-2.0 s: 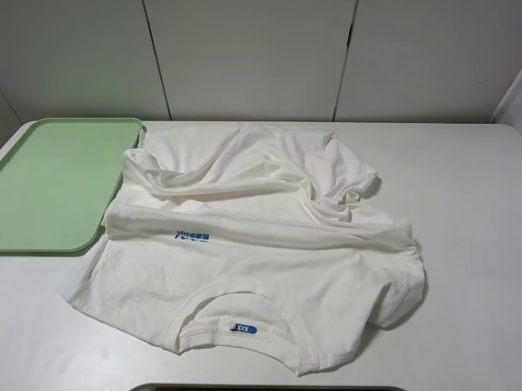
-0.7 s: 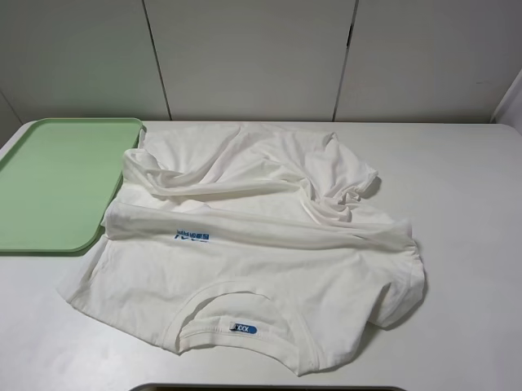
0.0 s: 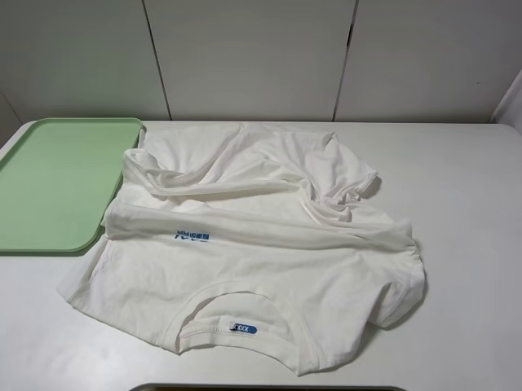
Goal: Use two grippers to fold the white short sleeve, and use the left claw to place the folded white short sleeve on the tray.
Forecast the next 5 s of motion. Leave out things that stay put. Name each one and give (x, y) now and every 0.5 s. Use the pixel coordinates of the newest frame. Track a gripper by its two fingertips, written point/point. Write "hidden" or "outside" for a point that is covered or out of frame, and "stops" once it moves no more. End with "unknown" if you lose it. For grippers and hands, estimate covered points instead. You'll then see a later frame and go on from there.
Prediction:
left gripper: outside outside (4, 252)/(57, 244) (66, 264)/(102, 256) (93, 262)/(120, 257) (106, 255)/(128, 254) (119, 248)/(136, 250) (123, 248)/(140, 250) (125, 249)/(143, 247) (124, 251)/(145, 235) (124, 252)/(145, 229)
right gripper: outside (487, 135)/(495, 151) (378, 186)/(388, 196) (358, 230)/(370, 236) (362, 244)/(374, 249) (364, 252)/(376, 257) (366, 260)/(378, 264) (367, 260)/(378, 264) (366, 264)/(382, 270) (366, 253)/(390, 269) (365, 242)/(392, 269)

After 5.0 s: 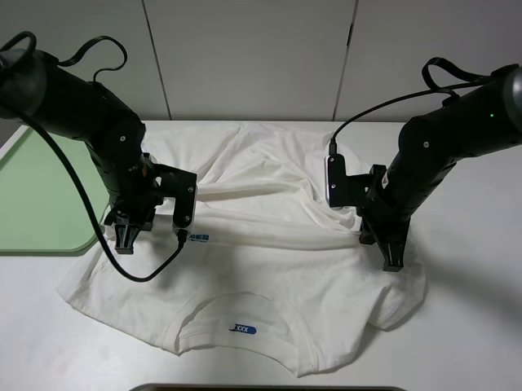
white short-sleeve shirt: (250, 239) (250, 238) (256, 221) (259, 169) (271, 98) (276, 58) (268, 66) (271, 82) (269, 88) (262, 115) (261, 137)
left gripper: (124, 252)/(145, 229) (120, 245)/(142, 221) (90, 206)/(124, 175) (49, 156)/(88, 113) (20, 59)/(61, 10) outside outside outside outside outside outside
right gripper: (365, 241)/(392, 269) (367, 230)/(396, 259) (377, 191)/(408, 229) (403, 122)/(444, 172) (451, 7)/(501, 57) outside outside outside outside outside outside

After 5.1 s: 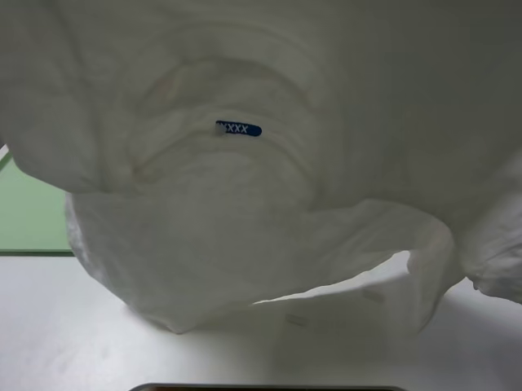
white short-sleeve shirt: (261, 143) (271, 150) (275, 144) (279, 132) (279, 148) (280, 161) (284, 171) (287, 184) (288, 194) stops
left gripper: outside (49, 39)/(84, 7) (82, 55)/(106, 23) (129, 78)/(136, 46) (139, 126)/(144, 98) (150, 138)/(151, 113) (160, 144)/(156, 122) (162, 155)/(161, 137) (159, 170)/(163, 155) (156, 175)/(160, 162) (120, 154)/(125, 142)
right gripper: outside (458, 42)/(483, 92) (438, 44)/(457, 94) (411, 47)/(420, 97) (402, 65)/(411, 112) (408, 100)/(414, 135) (417, 126)/(420, 152) (427, 144)/(431, 162) (435, 159)/(441, 170) (443, 167)/(450, 177) (438, 171)/(446, 180)

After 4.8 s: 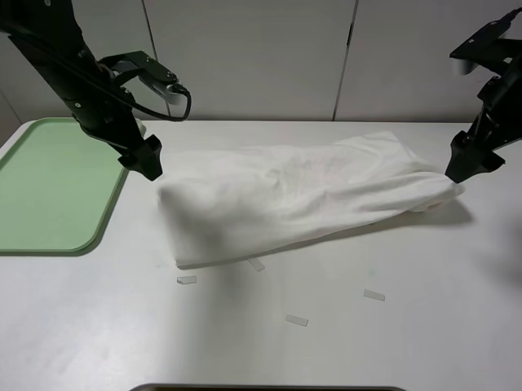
left gripper: (154, 178)/(158, 165) (83, 129)/(88, 117) outside outside outside outside outside outside outside outside outside
right gripper: (447, 172)/(455, 181) (428, 170)/(436, 179) (423, 169)/(431, 178) (420, 165)/(428, 174) (417, 161)/(426, 170) (416, 156)/(434, 161) (417, 148)/(474, 131) (421, 144)/(474, 133) (405, 162)/(449, 152) (401, 175)/(441, 168) (403, 178)/(422, 177)

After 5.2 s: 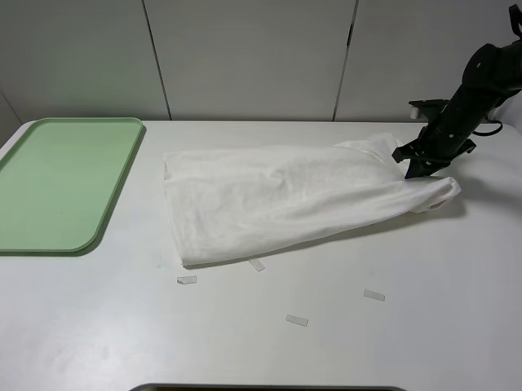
white short-sleeve shirt: (293, 195) (316, 189) (328, 185) (307, 191) (294, 196) stops
right gripper: (406, 176)/(412, 178) (426, 153)/(432, 154) (426, 132)/(432, 131) (381, 138)/(387, 136) (343, 160)/(359, 154) (311, 167)/(355, 147) (328, 123)/(379, 103) (355, 143)/(403, 128) (333, 167)/(375, 152) (327, 163)/(370, 147) (345, 120)/(397, 100)

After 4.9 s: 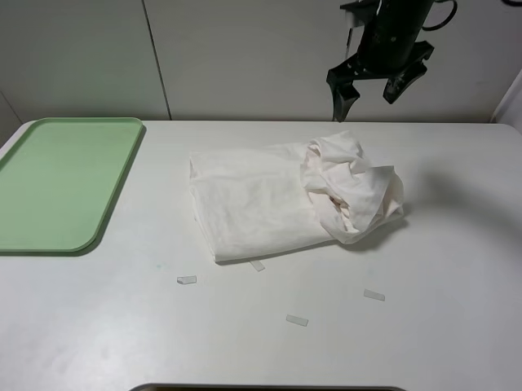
right gripper: (339, 121)/(389, 101) (376, 118)/(436, 98) (454, 194)/(520, 173) outside outside outside outside outside outside outside outside

